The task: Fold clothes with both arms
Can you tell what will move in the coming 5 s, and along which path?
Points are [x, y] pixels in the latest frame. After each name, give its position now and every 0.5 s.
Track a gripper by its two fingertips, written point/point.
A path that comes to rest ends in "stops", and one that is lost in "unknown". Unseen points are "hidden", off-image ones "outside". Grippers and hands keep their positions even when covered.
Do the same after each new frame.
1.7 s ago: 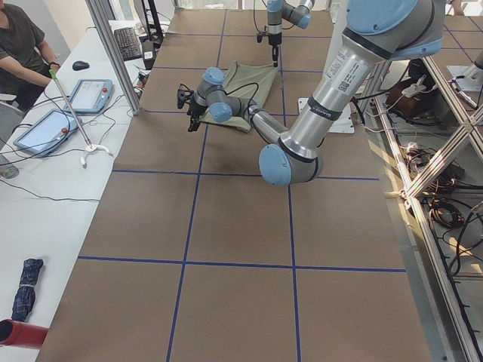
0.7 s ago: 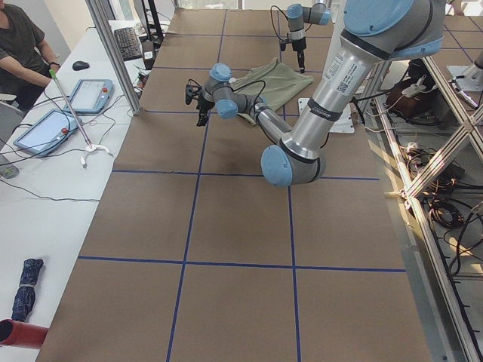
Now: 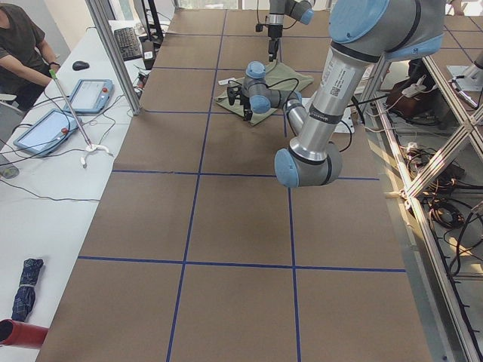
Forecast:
olive green shirt: [264, 90] [264, 90] [264, 90] [264, 90] [261, 91] [254, 96] [240, 107] [231, 110] [223, 112] [219, 114] [218, 114]
robot's left gripper: [245, 121]/[242, 106] [255, 123]/[250, 111] [253, 125]/[249, 114] [251, 123]/[250, 118] [248, 121]/[248, 120] [225, 126]/[224, 125] [199, 131]/[199, 131] [174, 129]/[174, 128] [167, 121]/[167, 120] [162, 122]/[164, 112] [173, 123]/[177, 109]
robot's right gripper: [271, 62]/[274, 60] [267, 61]/[270, 59] [267, 61]/[270, 59] [266, 61]/[270, 59] [266, 61]/[269, 59] [265, 61]/[269, 59] [265, 61]/[269, 59] [265, 61]/[268, 59] [264, 63]/[268, 60] [262, 63]/[266, 61] [256, 72]/[259, 66]

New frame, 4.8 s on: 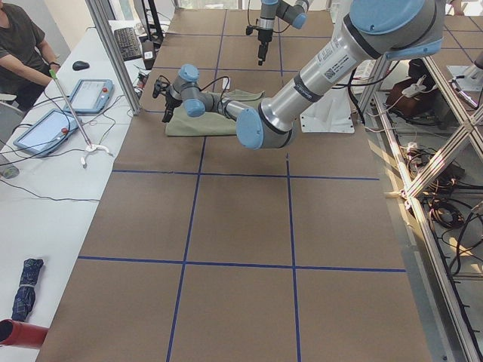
robot's left gripper: [165, 122]/[168, 108] [186, 120]/[190, 105] [208, 110]/[212, 95] [210, 113]/[214, 98] [211, 113]/[215, 98] stops
robot's right gripper: [260, 66]/[263, 62] [253, 79]/[254, 72] [254, 93]/[254, 83] [257, 100]/[256, 89] [260, 100]/[258, 88] [260, 96]/[257, 85] [259, 89]/[257, 78] [255, 86]/[253, 75] [252, 92]/[249, 81] [249, 98]/[246, 87] [248, 100]/[245, 89]

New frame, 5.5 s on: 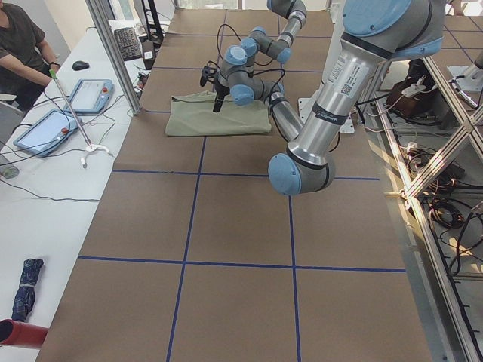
robot's left gripper: [215, 111]/[219, 96] [215, 111]/[219, 96] [215, 112]/[219, 96] [215, 112]/[219, 97] [215, 112]/[219, 97] [215, 111]/[219, 96] [215, 110]/[219, 95] [215, 110]/[219, 95] [216, 110]/[220, 94] [215, 101]/[220, 85] [215, 99]/[220, 83]
robot's right gripper: [247, 99]/[243, 87] [246, 98]/[243, 86] [247, 97]/[244, 86] [247, 97]/[244, 86] [248, 98]/[245, 87] [247, 97]/[244, 85] [242, 87]/[240, 76] [238, 83]/[236, 72] [227, 90]/[224, 79] [218, 97]/[215, 85] [216, 99]/[213, 87]

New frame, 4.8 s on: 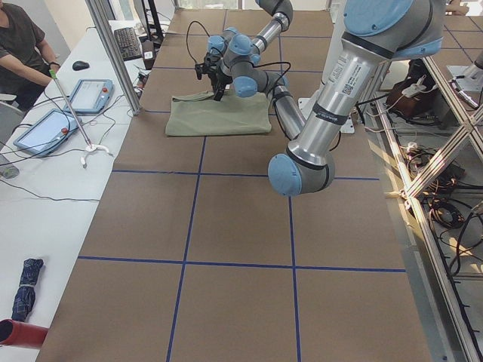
robot's left gripper: [215, 100]/[220, 84] [215, 99]/[220, 83] [215, 99]/[220, 82] [216, 98]/[220, 82] [216, 98]/[220, 82] [216, 99]/[220, 83] [229, 111]/[230, 94] [254, 126]/[249, 109] [267, 131]/[260, 116] [269, 133]/[262, 119] [268, 135]/[262, 122]
robot's right gripper: [216, 98]/[213, 87] [215, 99]/[213, 87] [214, 98]/[211, 86] [213, 95]/[209, 83] [209, 88]/[206, 77] [205, 88]/[202, 77] [218, 80]/[215, 70] [237, 73]/[235, 64] [240, 73]/[239, 65] stops

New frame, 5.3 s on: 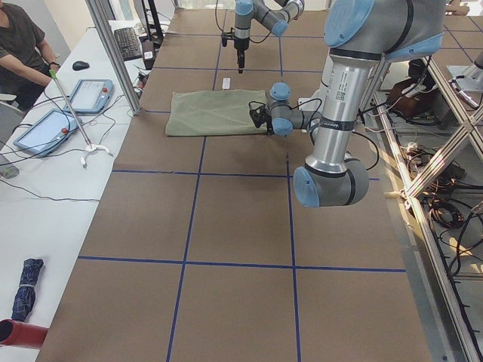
robot's left gripper: [268, 134]/[262, 124] [267, 132]/[264, 126] [267, 128]/[266, 128] [269, 124]/[269, 124] [271, 123]/[270, 123] [271, 122]/[270, 121] [271, 121]/[270, 120] [271, 120]/[270, 119] [270, 121]/[270, 120] [271, 120]/[270, 120] [273, 117]/[273, 116]
robot's right gripper: [241, 74]/[239, 65] [241, 74]/[240, 65] [241, 74]/[240, 65] [251, 80]/[252, 71] [264, 87]/[268, 78] [267, 93]/[271, 84] [266, 98]/[271, 89] [266, 100]/[271, 91] [267, 99]/[269, 94] [267, 97]/[267, 97] [268, 95]/[268, 95]

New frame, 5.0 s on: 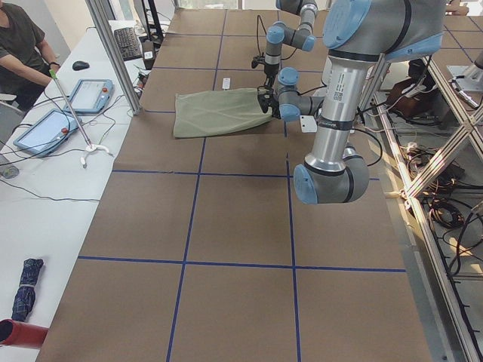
olive green shirt: [222, 112] [238, 112] [240, 113] [236, 115] [231, 116] [226, 117] stops
robot's left gripper: [274, 116]/[273, 115] [290, 106]/[289, 106] [291, 106]/[291, 106] [268, 103]/[268, 103] [241, 108]/[240, 108] [226, 113]/[226, 112] [208, 122]/[206, 117] [198, 129]/[194, 114] [194, 137]/[192, 121] [182, 157]/[185, 139] [165, 191]/[178, 175]
robot's right gripper: [269, 95]/[269, 94] [282, 85]/[282, 85] [282, 81]/[282, 81] [259, 80]/[259, 80] [233, 84]/[234, 84] [216, 90]/[216, 90] [210, 94]/[210, 94] [203, 95]/[212, 91] [209, 98]/[218, 92] [212, 87]/[216, 78] [213, 49]/[213, 41]

